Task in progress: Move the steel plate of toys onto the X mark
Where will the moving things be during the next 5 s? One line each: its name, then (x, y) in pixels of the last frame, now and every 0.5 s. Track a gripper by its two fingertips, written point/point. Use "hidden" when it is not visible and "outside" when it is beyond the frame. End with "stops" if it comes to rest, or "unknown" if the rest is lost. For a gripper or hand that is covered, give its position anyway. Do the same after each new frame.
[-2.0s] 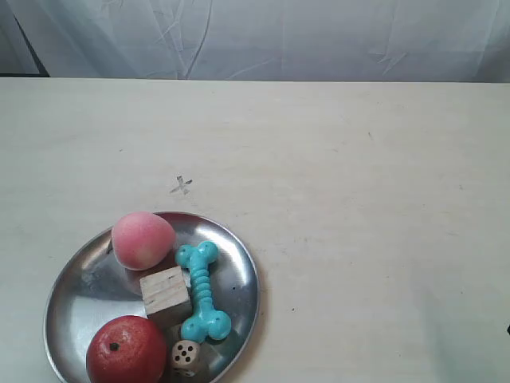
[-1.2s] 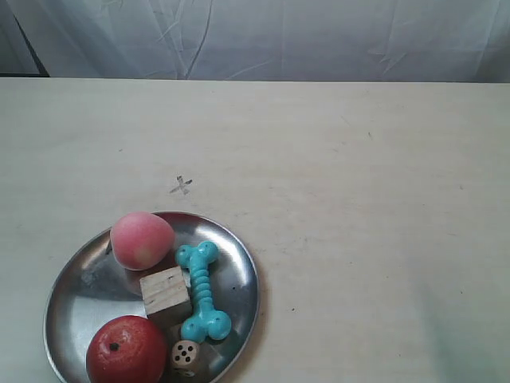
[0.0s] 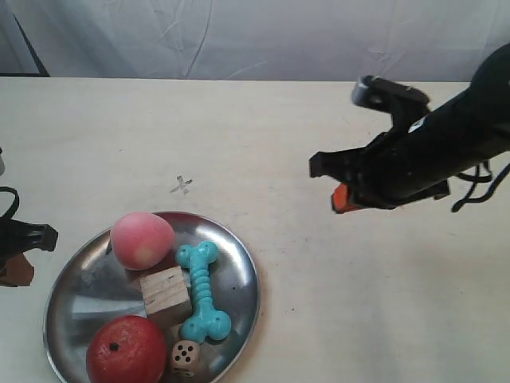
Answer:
round steel plate of toys: (151, 303) (151, 303) (153, 300) (155, 298) (158, 295) (161, 295) (161, 295) (161, 295) (161, 295) (160, 295) (167, 292)
robot's left gripper: (21, 277)/(27, 276) (36, 288)/(74, 280) (51, 307)/(87, 299) (52, 312)/(88, 303) (56, 302)/(92, 293) (53, 305)/(89, 297) (53, 295)/(88, 288) (56, 294)/(91, 287) (63, 288)/(98, 281) (68, 298)/(100, 291) (85, 289)/(92, 288)
robot's right gripper: (337, 202)/(339, 203) (265, 248)/(295, 253) (262, 274)/(292, 280) (258, 278)/(287, 284) (263, 280)/(292, 284) (279, 272)/(310, 274) (267, 265)/(298, 272) (248, 273)/(278, 282) (245, 283)/(274, 292) (235, 287)/(258, 293) (252, 292)/(257, 294)

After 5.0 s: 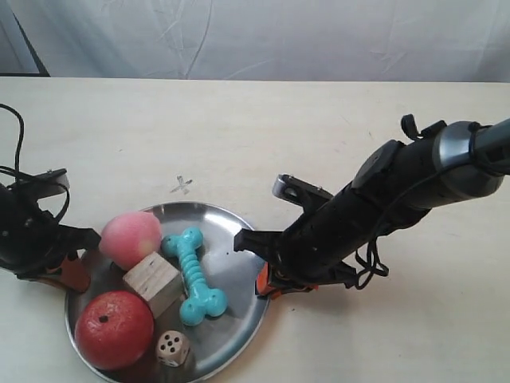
round steel plate of toys: (167, 292) (145, 285) (175, 196) (184, 180) (187, 182) (191, 184) stops
robot's left gripper: (85, 289)/(92, 288) (51, 274)/(58, 275) (108, 166)/(113, 166) (104, 173)/(128, 171) (49, 110)/(52, 110) outside (3, 51)/(4, 52) (2, 48)/(2, 48) (1, 48)/(2, 48) (1, 47)/(2, 47) outside
robot's right gripper: (252, 292)/(257, 294) (236, 286)/(238, 287) (251, 179)/(253, 180) (250, 186)/(274, 195) (298, 113)/(318, 115) (372, 31)/(372, 31) (418, 166)/(418, 166) (471, 144)/(472, 144) outside outside outside

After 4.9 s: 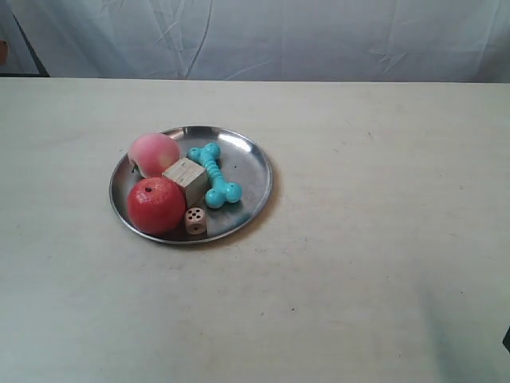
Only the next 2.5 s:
robot's left gripper: (1, 48)/(2, 49) outside outside stops

